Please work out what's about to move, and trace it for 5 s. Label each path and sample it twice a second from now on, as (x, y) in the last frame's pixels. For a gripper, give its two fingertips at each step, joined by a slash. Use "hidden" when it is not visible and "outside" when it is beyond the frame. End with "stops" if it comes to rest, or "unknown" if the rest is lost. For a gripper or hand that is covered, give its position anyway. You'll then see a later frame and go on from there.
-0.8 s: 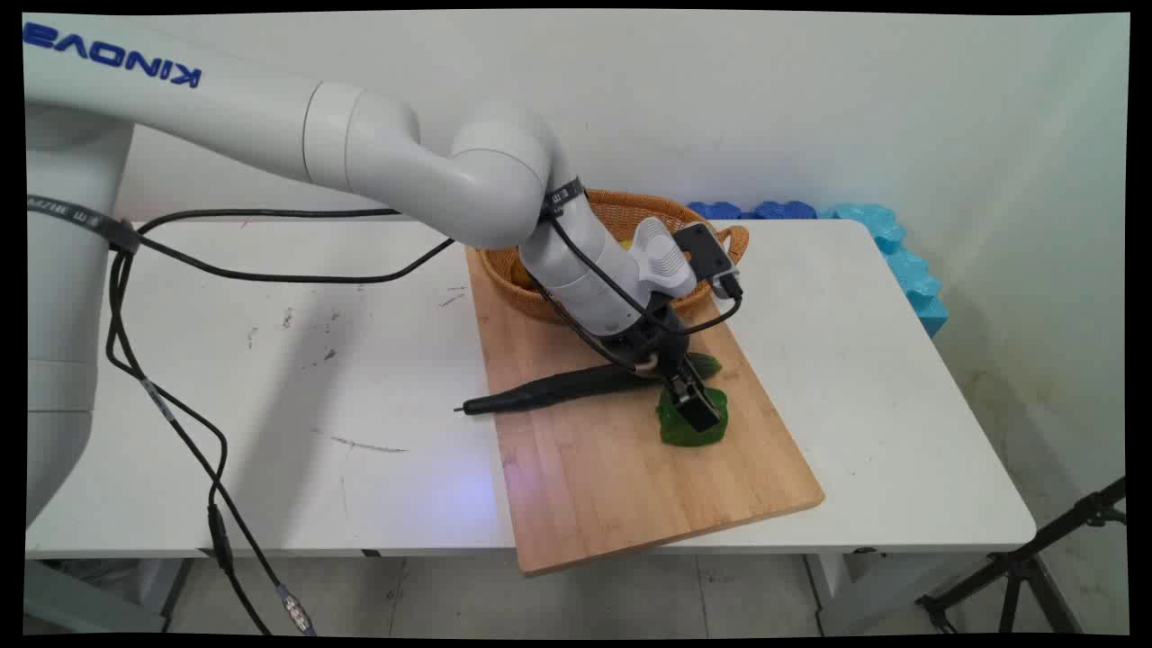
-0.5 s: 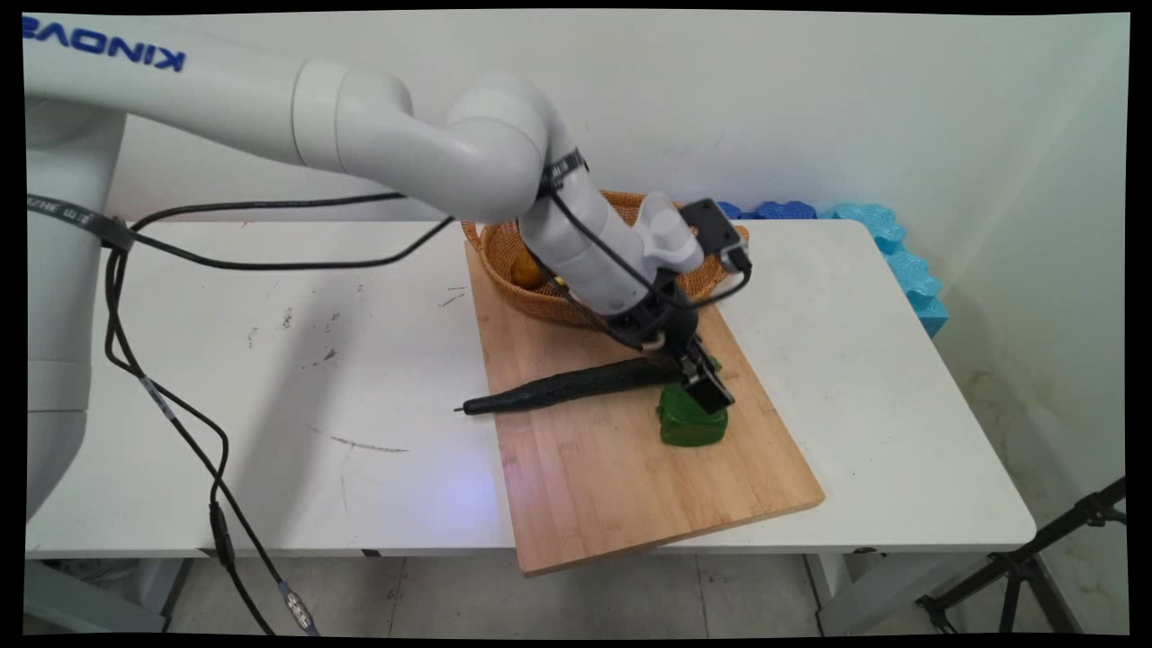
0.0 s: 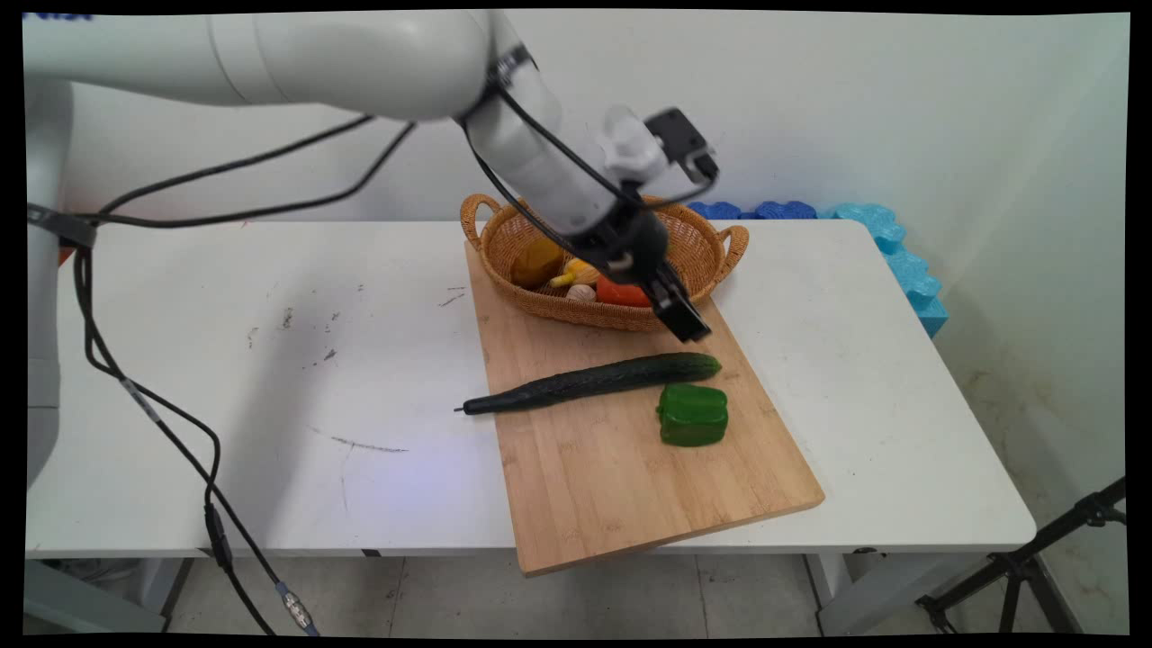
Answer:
brown potato: (536, 263) (536, 263) (536, 263) (536, 263) (536, 263) (540, 264) (540, 249) (529, 235) (514, 275) (519, 327) (538, 371)
black two-finger gripper: (698, 338)/(688, 301) (617, 261)/(612, 231) (593, 262)/(588, 234) (573, 270)/(569, 241) (553, 277)/(549, 248) (553, 283)/(550, 255) (550, 269)/(548, 243) (536, 259)/(533, 227) (518, 304)/(515, 265) (523, 357)/(521, 315) (543, 399)/(540, 358)

